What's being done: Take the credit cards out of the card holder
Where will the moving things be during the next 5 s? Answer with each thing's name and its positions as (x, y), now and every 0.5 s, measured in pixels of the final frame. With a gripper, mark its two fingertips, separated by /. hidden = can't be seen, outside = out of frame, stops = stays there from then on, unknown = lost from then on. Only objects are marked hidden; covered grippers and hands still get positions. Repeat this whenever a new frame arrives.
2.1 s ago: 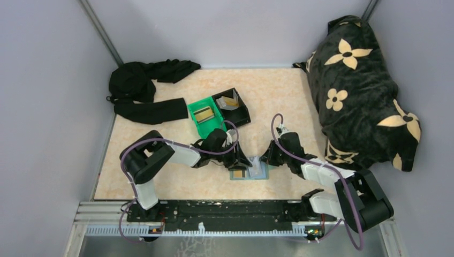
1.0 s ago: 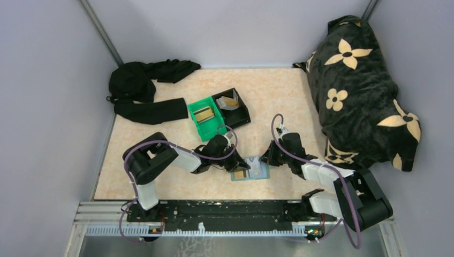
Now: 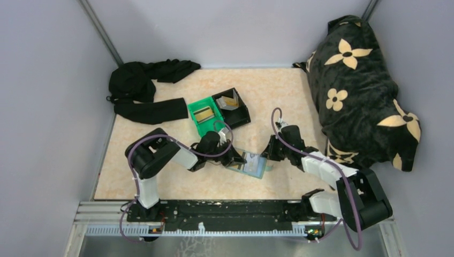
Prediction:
light blue card holder: (247, 163) (246, 162) (244, 162) (242, 161) (239, 160) (237, 160) stops
white credit card: (253, 163) (251, 162) (249, 161) (247, 161) (244, 160) (241, 160) (239, 160) (235, 159) (232, 157) (228, 150) (220, 134)
robot's left gripper: (246, 161)/(246, 161) (245, 159)/(245, 159) (245, 160)/(245, 160) (242, 159)/(242, 159) (239, 158)/(239, 158) (235, 158)/(235, 158) (233, 158)/(233, 158) (231, 157)/(231, 157) (227, 154)/(227, 154) (224, 153)/(224, 153) (222, 136)/(222, 136)
robot's right gripper: (262, 155)/(262, 155) (260, 161)/(260, 161) (256, 163)/(256, 163) (256, 162)/(256, 162) (258, 162)/(258, 162) (258, 162)/(258, 162) (259, 162)/(259, 162) (259, 162)/(259, 162) (260, 161)/(260, 161) (260, 160)/(260, 160) (261, 157)/(261, 157)

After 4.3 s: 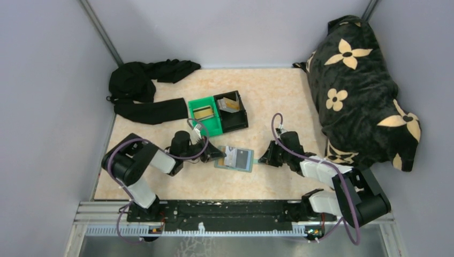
white credit card: (231, 156) (223, 140) (215, 124) (212, 114) (219, 117) (225, 120) (225, 121) (225, 122) (225, 115) stops
robot's left gripper: (226, 155)/(226, 155) (222, 150)/(222, 150) (215, 121)/(215, 121) (206, 111)/(206, 111) (216, 115)/(216, 115) (218, 118)/(218, 118) (218, 121)/(218, 121) (218, 122)/(218, 122) (213, 124)/(214, 123) (218, 119)/(219, 120) (217, 117)/(219, 118)
robot's right gripper: (260, 160)/(260, 160) (260, 160)/(260, 160) (260, 148)/(260, 148) (251, 132)/(257, 133) (234, 114)/(239, 114) (231, 114)/(234, 113) (229, 109)/(229, 109) (228, 111)/(228, 111) (230, 105)/(230, 105) (231, 101)/(231, 101) (232, 102)/(232, 102)

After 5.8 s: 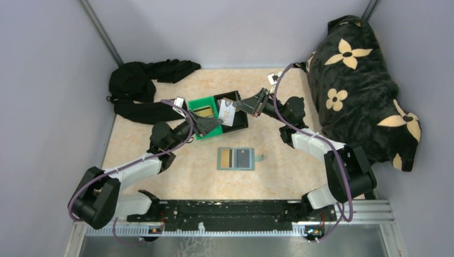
white credit card: (227, 113) (226, 112) (217, 105) (207, 99) (199, 94) (201, 101) (203, 108) (204, 110) (203, 111) hidden (201, 112)
robot's left gripper: (220, 119)/(222, 120) (221, 120)/(221, 120) (215, 117)/(215, 117) (212, 114)/(212, 114) (192, 93)/(192, 93) (199, 113)/(199, 113) (198, 106)/(198, 106) (199, 107)/(199, 107) (192, 105)/(199, 102) (211, 105)/(220, 105) (226, 141)/(226, 141)
robot's right gripper: (233, 103)/(233, 103) (233, 102)/(233, 102) (234, 110)/(234, 110) (235, 110)/(235, 110) (248, 106)/(249, 106) (247, 112)/(247, 113) (249, 111)/(249, 111) (248, 111)/(248, 111) (248, 111)/(248, 111) (248, 113)/(249, 113) (255, 133)/(255, 133)

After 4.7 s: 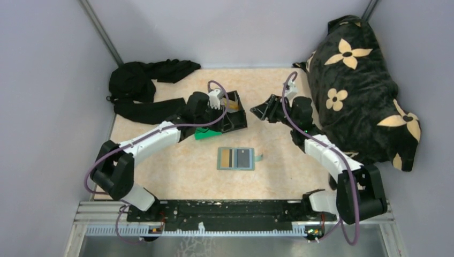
robot's left gripper: (230, 125)/(232, 125) (230, 151)/(230, 151) (231, 158)/(231, 159) (225, 157)/(225, 157) (225, 162)/(225, 162) (225, 161)/(225, 161) (216, 160)/(223, 160) (222, 162)/(226, 162) (223, 158)/(228, 158) (220, 152)/(228, 152) (222, 157)/(230, 156)
robot's right gripper: (251, 109)/(258, 110) (251, 146)/(251, 146) (250, 155)/(254, 155) (236, 155)/(241, 154) (232, 157)/(237, 157) stops

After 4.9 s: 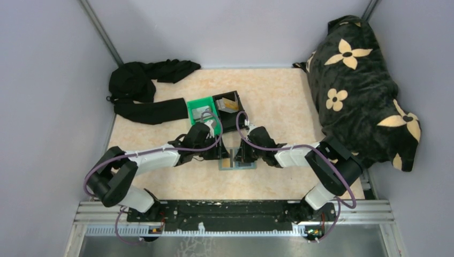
robot's left gripper: (222, 156)/(230, 156) (222, 157)/(230, 157) (230, 158)/(236, 157) (235, 158)/(240, 157) (232, 158)/(236, 157) (228, 147)/(232, 147) (228, 158)/(232, 157) (229, 160)/(233, 159) (230, 160)/(233, 159) (232, 158)/(236, 158) (236, 158)/(239, 157)
robot's right gripper: (234, 159)/(234, 159) (234, 159)/(234, 159) (234, 159)/(234, 159) (234, 159)/(234, 159) (237, 160)/(237, 160) (237, 160)/(237, 160) (237, 161)/(237, 161) (246, 156)/(246, 156) (246, 157)/(246, 157) (245, 157)/(245, 157) (254, 155)/(254, 155)

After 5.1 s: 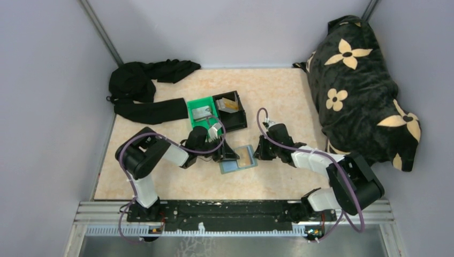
light blue card holder: (238, 159) (238, 159) (236, 156) (235, 155) (235, 151) (229, 154) (227, 157) stops
robot's left gripper: (237, 159)/(239, 157) (238, 159)/(240, 157) (237, 157)/(239, 155) (236, 155)/(238, 154) (234, 151)/(234, 151) (230, 152)/(230, 152) (228, 157)/(228, 157) (226, 160)/(227, 160) (224, 160)/(224, 160) (220, 154)/(221, 154) (213, 171)/(215, 171)
robot's right gripper: (254, 156)/(254, 156) (251, 156)/(251, 156) (246, 158)/(246, 158) (244, 158)/(244, 158) (241, 157)/(241, 157) stops

